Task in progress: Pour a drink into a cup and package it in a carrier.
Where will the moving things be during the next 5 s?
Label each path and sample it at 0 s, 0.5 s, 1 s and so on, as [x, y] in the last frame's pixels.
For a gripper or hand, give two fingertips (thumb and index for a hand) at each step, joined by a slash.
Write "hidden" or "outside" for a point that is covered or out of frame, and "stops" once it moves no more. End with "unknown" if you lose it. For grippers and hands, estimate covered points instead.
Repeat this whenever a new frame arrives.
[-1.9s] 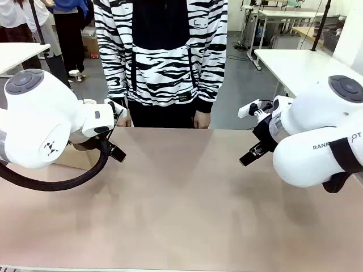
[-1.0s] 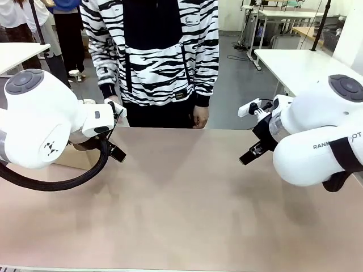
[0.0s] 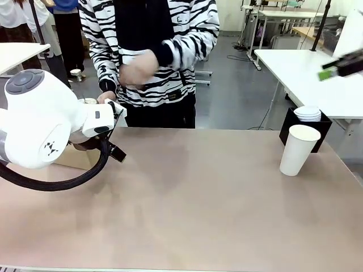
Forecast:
glass French press: [95, 120] [96, 119] [96, 118] [96, 118] [96, 118] [96, 118] [96, 118] [96, 114] [93, 89] [99, 66] [108, 65]
hand on the left: [98, 100]/[102, 107] [96, 97]/[101, 105] [95, 96]/[101, 104] [96, 96]/[101, 104] [96, 96]/[102, 104] [96, 97]/[102, 105] [96, 97]/[102, 105] [94, 93]/[99, 101] [86, 70]/[87, 79] [85, 45]/[87, 54] [94, 44]/[95, 54]
hand on the right: [123, 79]/[120, 84] [75, 77]/[67, 79] [69, 82]/[60, 83] [73, 88]/[63, 88] [76, 93]/[67, 93] [78, 97]/[69, 96] [80, 98]/[70, 97] [81, 96]/[72, 95] [81, 71]/[73, 73] [83, 43]/[75, 45] [94, 40]/[87, 41]
robot's right gripper: [327, 73]/[324, 79] [329, 79]/[329, 86] [348, 95]/[350, 104] [357, 132]/[362, 147] [323, 143]/[326, 157] [324, 144]/[327, 157] [319, 144]/[320, 158] [306, 145]/[306, 157] [295, 146]/[295, 157] [288, 143]/[287, 153] [286, 144]/[286, 153]

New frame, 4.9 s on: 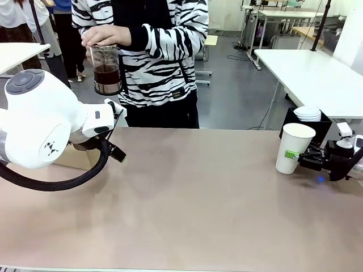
white paper cup: [294, 148] [294, 146] [253, 122] [225, 110] [215, 114] [213, 116] stops
glass French press: [105, 66] [120, 62] [134, 61] [148, 62] [164, 65] [176, 70] [184, 79] [188, 88] [190, 91] stops
hand on the left: [91, 45]/[91, 54] [107, 41]/[108, 52] [122, 40]/[122, 49] [137, 41]/[137, 50] [154, 45]/[153, 54] [167, 49]/[166, 59] [180, 58]/[178, 68] [190, 66]/[187, 76] [195, 68]/[191, 77] [198, 69]/[192, 77] [198, 68]/[193, 76]
hand on the right: [90, 41]/[82, 44] [113, 33]/[105, 33] [133, 32]/[125, 31] [152, 33]/[144, 32] [169, 35]/[162, 35] [178, 38]/[180, 41] [185, 47]/[193, 53] [191, 56]/[202, 66] [194, 59]/[207, 71] [194, 59]/[209, 72] [195, 60]/[210, 73]
robot's right gripper: [286, 144]/[285, 153] [287, 140]/[286, 150] [248, 112]/[243, 120] [217, 105]/[210, 110] [212, 110]/[204, 116] [211, 113]/[203, 119] stops

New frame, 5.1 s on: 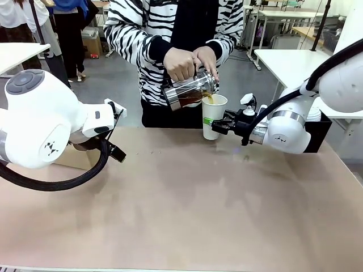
glass French press: [189, 91] [189, 90] [190, 90] [191, 89] [188, 90] [159, 92] [135, 99] [113, 109] [95, 117] stops
hand on the left: [198, 67]/[193, 75] [199, 66]/[194, 74] [201, 65]/[196, 73] [202, 65]/[197, 73] [192, 68]/[187, 78] [154, 70]/[153, 80] [128, 76]/[129, 87] [110, 87]/[112, 96] [97, 97]/[100, 105] [108, 110]/[104, 116] [121, 116]/[117, 121]
hand on the right: [195, 60]/[210, 73] [195, 60]/[210, 73] [196, 59]/[211, 73] [197, 59]/[212, 73] [192, 57]/[204, 70] [161, 62]/[159, 67] [134, 70]/[126, 72] [111, 79]/[102, 82] [109, 92]/[102, 95] [196, 119]/[197, 124] [230, 114]/[235, 120]

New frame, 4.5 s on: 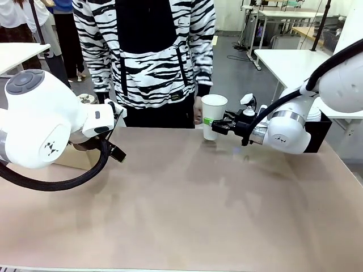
white plastic lid: [307, 111] [307, 110] [307, 110] [307, 109] [269, 105] [230, 101] [214, 101] stops
hand on the left: [108, 110]/[104, 116] [121, 116]/[117, 121] [134, 121]/[130, 125] [147, 126]/[142, 130] [170, 128]/[169, 135] [193, 131]/[196, 139] [204, 131]/[206, 141] [202, 130]/[205, 141] [200, 130]/[203, 140] [197, 129]/[200, 140] [202, 129]/[204, 141]
hand on the right: [196, 119]/[197, 124] [230, 114]/[235, 120] [264, 110]/[272, 117] [297, 105]/[310, 113] [259, 104]/[270, 111] [221, 102]/[230, 109] [202, 95]/[202, 108] [204, 90]/[209, 102] [202, 93]/[212, 101] [198, 102]/[213, 102] [199, 105]/[218, 106]

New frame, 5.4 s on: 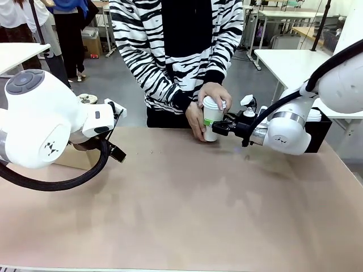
white paper cup: [213, 119] [214, 120] [213, 118] [213, 118] [213, 118] [213, 117] [222, 99] [240, 71] [264, 52] [264, 55] [264, 55]
glass French press: [95, 117] [95, 117] [95, 117] [95, 117] [95, 117] [95, 117] [102, 117] [126, 112] [201, 89] hidden [303, 48]
white plastic lid: [216, 103] [216, 104] [216, 101] [216, 101] [216, 101] [216, 101] [225, 79] [245, 44] [273, 17] [273, 20] [273, 20]
hand on the left: [204, 130]/[205, 141] [203, 130]/[205, 142] [199, 130]/[202, 142] [155, 124]/[150, 129] [138, 124]/[134, 128] [104, 109]/[105, 115] [93, 94]/[98, 102] [122, 91]/[125, 99] [191, 73]/[192, 83] [249, 50]/[248, 58] [284, 42]/[283, 49]
hand on the right: [200, 106]/[221, 109] [202, 105]/[221, 112] [205, 88]/[228, 99] [226, 109]/[229, 114] [220, 110]/[223, 116] [218, 112]/[220, 117] [218, 114]/[219, 119] [218, 114]/[217, 118] [218, 104]/[216, 108] outside outside
robot's right gripper: [211, 114]/[204, 121] [211, 116]/[204, 122] [211, 114]/[204, 121] [211, 114]/[204, 120] [211, 114]/[204, 120] [211, 114]/[204, 120] [217, 94]/[209, 102] [237, 61]/[229, 69] [258, 46]/[252, 54] [256, 51]/[250, 59] [256, 51]/[249, 59]

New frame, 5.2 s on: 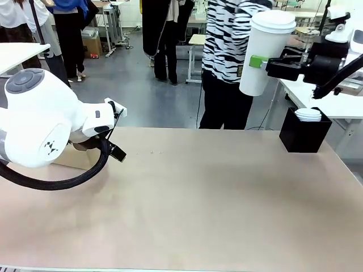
glass French press: [303, 48] [314, 48] [315, 49] hidden hidden hidden hidden hidden hidden hidden hidden
brown cardboard cup carrier: [70, 144] [70, 144] [70, 144] [70, 144] [70, 144] [70, 144] [70, 144] [70, 145] [71, 145] [91, 142] [126, 154]
white lidded paper cup: hidden [52, 136] [52, 136] [52, 136] [52, 136] [52, 136] [52, 136] [50, 137] [52, 137] [70, 134] [106, 144]
hand on the left: [299, 40]/[298, 46] [309, 40]/[307, 46] [307, 39]/[305, 46] outside outside outside outside [201, 68]/[198, 70] [179, 70]/[176, 72] [159, 71]/[157, 73] [165, 75]/[163, 77]
hand on the right: outside outside outside outside outside outside [233, 72]/[237, 76] outside [223, 69]/[222, 72] [213, 72]/[212, 75] [210, 83]/[210, 86]
robot's left gripper: [123, 159]/[104, 146] [113, 126]/[91, 114] [80, 88]/[51, 81] [71, 99]/[42, 95] [73, 103]/[44, 99] [62, 111]/[58, 110] [64, 114]/[60, 114] [61, 113]/[61, 113] [63, 113]/[62, 113] [81, 103]/[81, 103] [133, 122]/[133, 122]

